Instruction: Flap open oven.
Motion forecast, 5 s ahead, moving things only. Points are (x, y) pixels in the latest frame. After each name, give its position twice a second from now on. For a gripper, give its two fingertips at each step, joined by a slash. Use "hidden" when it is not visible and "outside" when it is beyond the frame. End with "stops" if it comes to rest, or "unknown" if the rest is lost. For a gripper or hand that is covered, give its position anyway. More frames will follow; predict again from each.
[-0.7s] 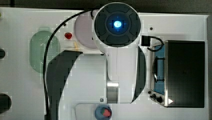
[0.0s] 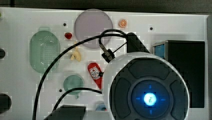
blue oven door with black handle: (159, 69) hidden hidden (159, 69) (159, 69) (159, 69) (159, 69) (159, 69) (159, 69) (152, 68) (143, 68)
gripper: (126, 79)/(113, 62) (122, 73)/(117, 66) (131, 78)/(126, 72) (155, 78)/(149, 75) (177, 74)/(171, 73) (169, 73)/(163, 73) (165, 74)/(160, 74) (165, 73)/(160, 73) (161, 72)/(156, 72) (150, 69)/(145, 69) (134, 68)/(130, 69)

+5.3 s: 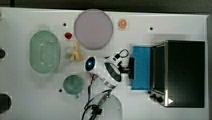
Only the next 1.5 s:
gripper: (129, 72)/(125, 72) (128, 72)/(124, 72) (122, 69)/(118, 67) (117, 59)/(112, 55)

